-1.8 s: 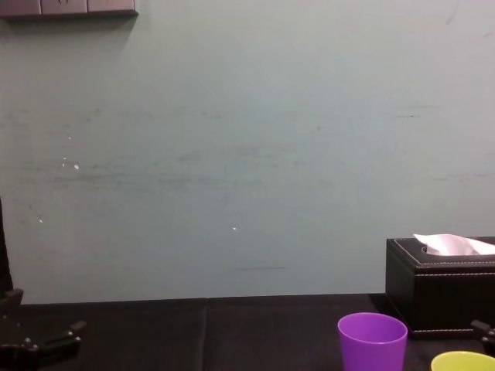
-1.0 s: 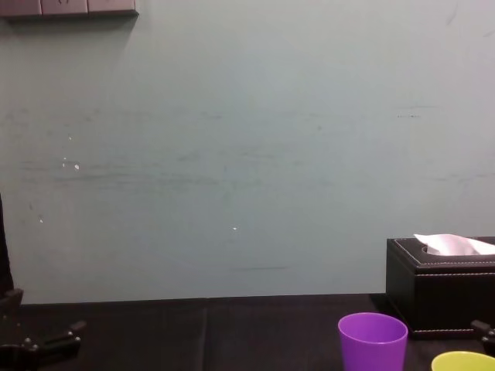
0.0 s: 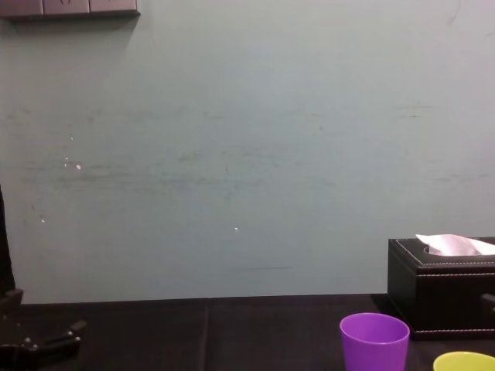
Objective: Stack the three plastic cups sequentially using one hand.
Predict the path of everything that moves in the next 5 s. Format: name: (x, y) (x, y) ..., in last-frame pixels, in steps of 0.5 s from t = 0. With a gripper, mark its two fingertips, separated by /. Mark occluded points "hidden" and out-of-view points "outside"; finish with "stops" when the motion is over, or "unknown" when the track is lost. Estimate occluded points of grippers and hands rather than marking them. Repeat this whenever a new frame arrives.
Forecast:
yellow-green plastic cup: (465, 365) (465, 365) (465, 365) (465, 365) (465, 365) (465, 365) (465, 365) (465, 365) (464, 364) (460, 349) (440, 309)
right gripper: (484, 299)/(493, 280) outside outside outside outside outside outside outside outside outside (411, 307)/(446, 291)

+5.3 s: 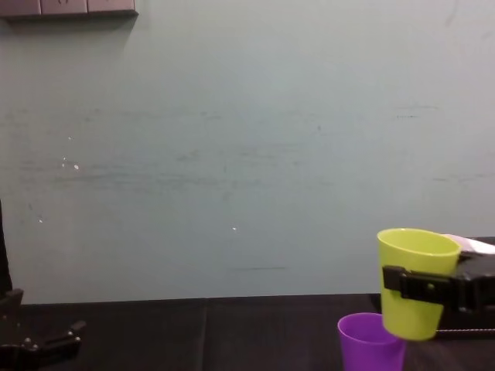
yellow-green plastic cup: (415, 283) (388, 265) (381, 275) (374, 284) (374, 294) (374, 349) stops
right gripper: (386, 277)/(422, 265) (360, 260)/(394, 249) (352, 269)/(387, 258) (346, 279)/(380, 267) (346, 289)/(380, 277) (341, 290)/(392, 271) outside outside outside outside outside

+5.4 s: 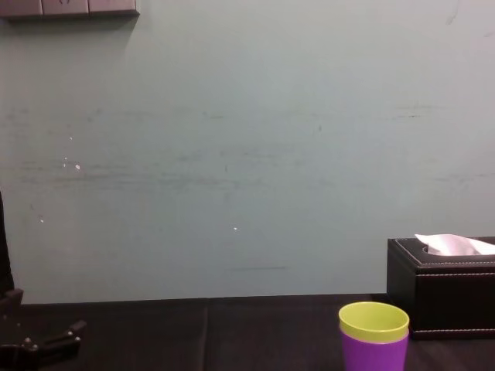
blue plastic cup: hidden hidden hidden hidden (396, 369) (377, 298) (365, 265) (369, 272) (375, 288) (375, 313) (374, 338)
right gripper: outside outside outside outside outside (354, 304)/(380, 284) (342, 269)/(368, 254) (346, 274)/(371, 259) (351, 291)/(376, 274) (351, 302)/(381, 281) (354, 296)/(392, 272)

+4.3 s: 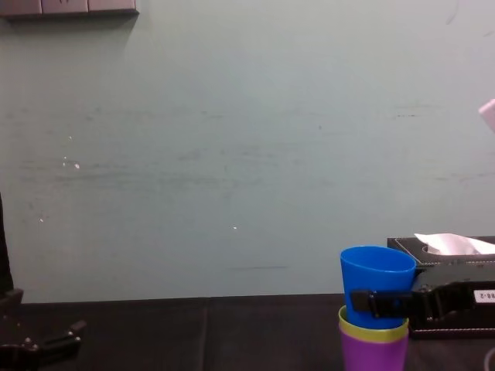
blue plastic cup: (377, 297) (374, 337) stops
right gripper: (353, 301)/(378, 283) (350, 303)/(386, 277) (360, 285)/(402, 264) (395, 272)/(450, 256) (424, 262)/(489, 250) (431, 263)/(493, 252) (435, 264)/(493, 253) stops

